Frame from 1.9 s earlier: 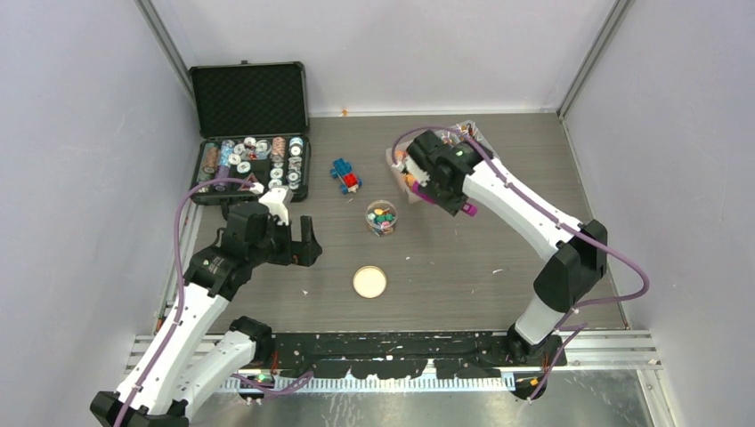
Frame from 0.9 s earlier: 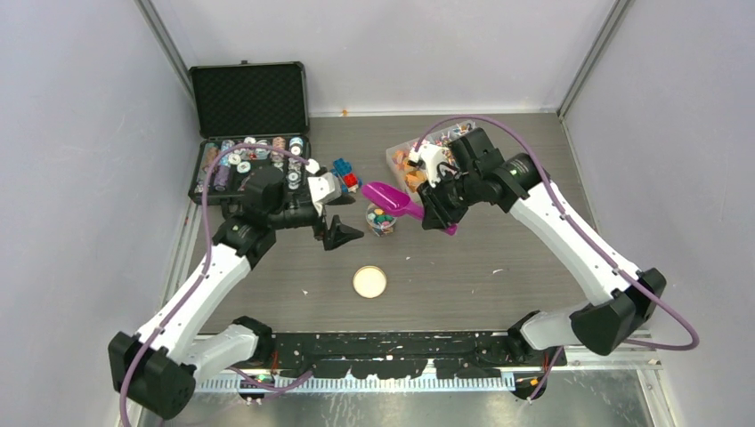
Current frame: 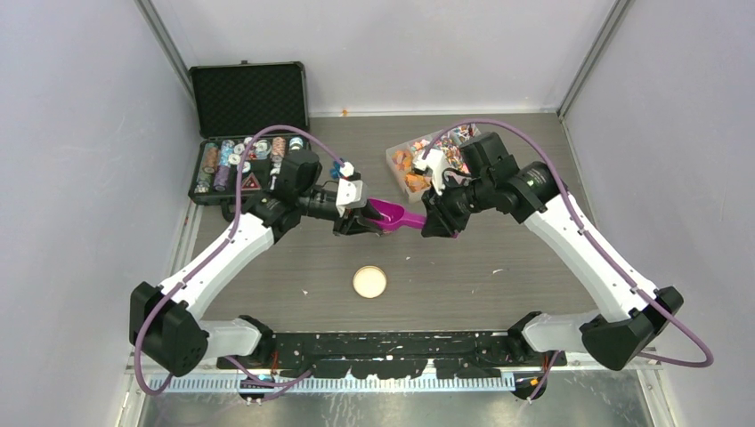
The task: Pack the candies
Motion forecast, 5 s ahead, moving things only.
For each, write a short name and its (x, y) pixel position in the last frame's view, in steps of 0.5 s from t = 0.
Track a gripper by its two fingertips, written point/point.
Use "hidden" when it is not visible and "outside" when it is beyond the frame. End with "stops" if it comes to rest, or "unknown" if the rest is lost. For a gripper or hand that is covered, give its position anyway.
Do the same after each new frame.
magenta plastic scoop: (400, 218) (399, 219) (396, 222) (393, 223) (394, 214) (439, 181) (454, 171) (449, 171) (444, 175) stops
robot's left gripper: (383, 219)/(382, 228) (383, 227)/(382, 232) (380, 231)/(380, 235) (373, 231)/(373, 235) (364, 201)/(370, 235) (308, 194)/(339, 214) (300, 221)/(332, 235) stops
robot's right gripper: (423, 233)/(427, 225) (419, 233)/(425, 222) (413, 228)/(420, 214) (413, 228)/(416, 221) (418, 223)/(423, 215) (449, 183)/(457, 177) (459, 169)/(467, 164) (447, 168)/(454, 163) (449, 179)/(456, 174) (451, 184)/(458, 179) (452, 188)/(460, 184)

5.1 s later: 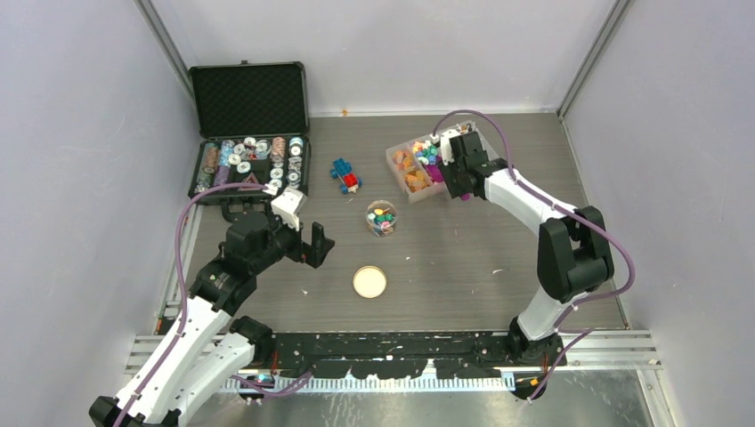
magenta plastic scoop: (444, 178) (445, 174) (445, 168) (441, 162) (428, 174) (411, 200) (407, 218) (409, 220) (408, 217) (407, 215) (412, 207)
robot's left gripper: (303, 224)/(333, 240) (303, 224)/(334, 241) (295, 223)/(327, 239) (290, 222)/(323, 237) stops
robot's right gripper: (452, 189)/(460, 186) (455, 191)/(463, 188) (456, 185)/(464, 181) (457, 182)/(465, 178) (442, 197)/(449, 191) (434, 218)/(440, 210) (432, 233)/(437, 224) (433, 231)/(437, 222) (434, 226)/(437, 217) stops

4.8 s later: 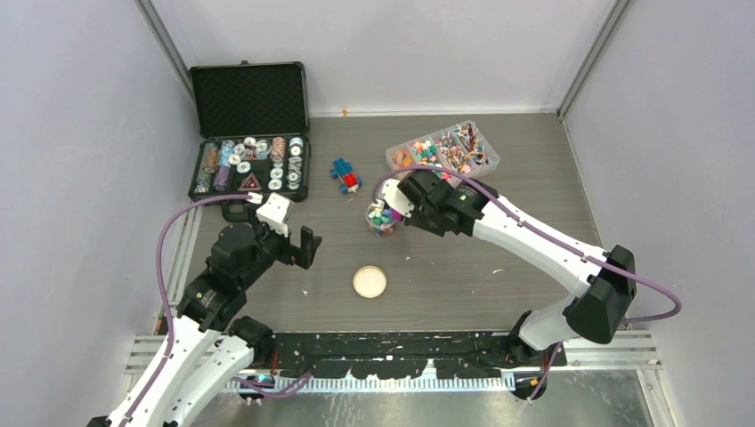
magenta plastic scoop: (407, 215) (417, 197) (431, 182) (451, 175) (447, 175) (443, 175) (439, 176) (439, 175) (440, 174) (442, 170) (441, 165)
robot's right gripper: (435, 223)/(438, 214) (439, 212)/(443, 202) (452, 183)/(459, 175) (461, 178)/(468, 172) (452, 176)/(460, 171) (446, 174)/(454, 170) (446, 185)/(454, 181) (450, 189)/(458, 185) (450, 192)/(457, 189) (453, 193)/(461, 190) (455, 187)/(463, 183)

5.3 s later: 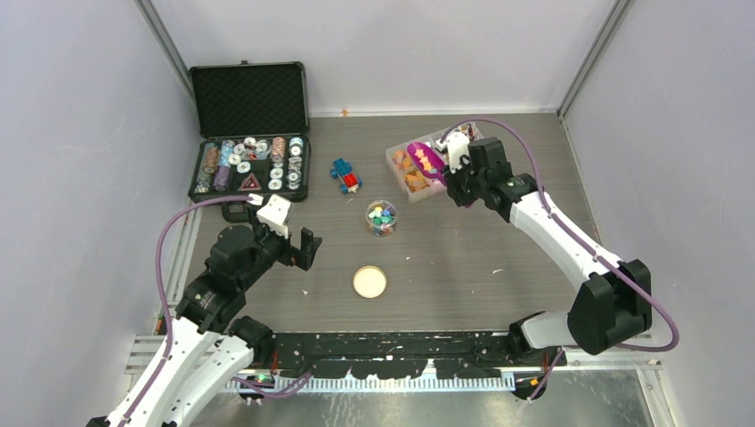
magenta plastic scoop: (434, 168) (414, 192) (407, 207) (405, 215) hidden hidden hidden hidden hidden (445, 175) (442, 173)
robot's right gripper: (450, 193)/(457, 188) (439, 211)/(444, 203) (436, 221)/(439, 212) (437, 224)/(439, 215) (440, 223)/(442, 213) (438, 219)/(440, 209) (437, 218)/(439, 209) (458, 205)/(463, 196) (461, 191)/(468, 185) (463, 184)/(469, 178) (457, 184)/(463, 178)

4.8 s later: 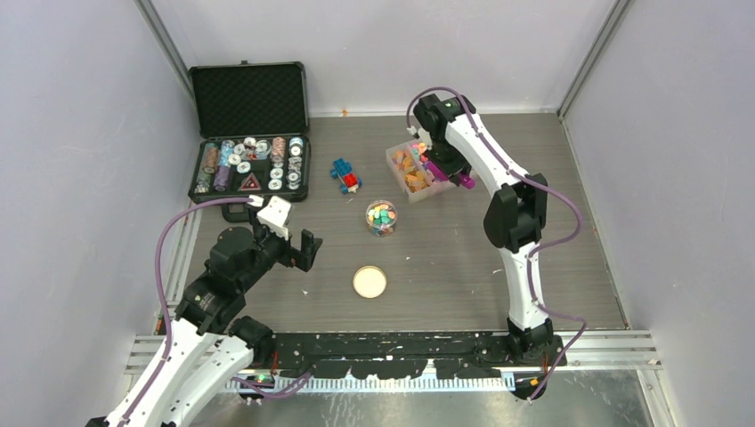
magenta plastic scoop: (444, 173) (440, 172) (439, 174) (439, 174) (437, 170) (436, 167) (437, 164) (428, 177) (419, 204) hidden hidden
robot's right gripper: (459, 184)/(466, 178) (453, 183)/(459, 177) (451, 186)/(457, 181) (450, 187)/(456, 182) (449, 184)/(456, 180) (449, 187)/(456, 182) (453, 182)/(460, 177) (452, 197)/(458, 190) (451, 212)/(454, 203) (452, 211)/(453, 202) (449, 205)/(449, 195)

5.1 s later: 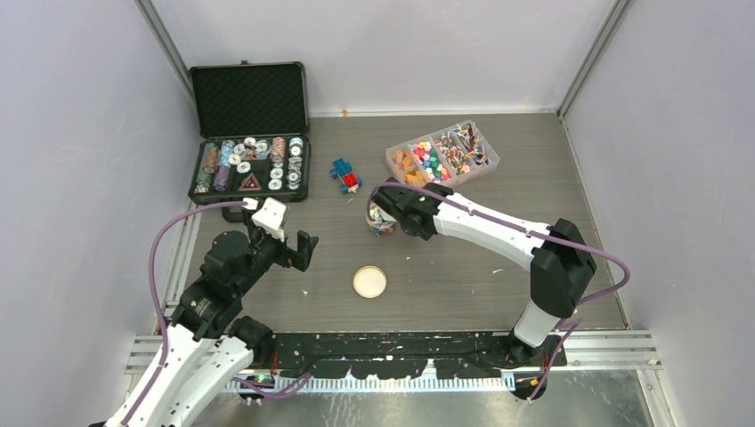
magenta plastic scoop: hidden (420, 202) (414, 198) (411, 202) (408, 205) (410, 203) (414, 198) (458, 196) (494, 217) (493, 229) (493, 234)
robot's left gripper: (283, 219)/(317, 236) (283, 219)/(317, 236) (283, 219)/(317, 236) (283, 219)/(317, 236) (283, 219)/(317, 236) (283, 219)/(317, 236) (283, 219)/(317, 236) (283, 219)/(317, 237) (284, 220)/(319, 237) (284, 221)/(319, 236) (298, 231)/(328, 241)
robot's right gripper: (449, 206)/(449, 197) (444, 206)/(443, 197) (443, 202)/(442, 193) (439, 205)/(437, 196) (437, 208)/(435, 199) (437, 207)/(435, 199) (444, 204)/(443, 194) (491, 216)/(497, 208) (510, 235)/(518, 229) (505, 248)/(514, 243) (492, 229)/(519, 220)

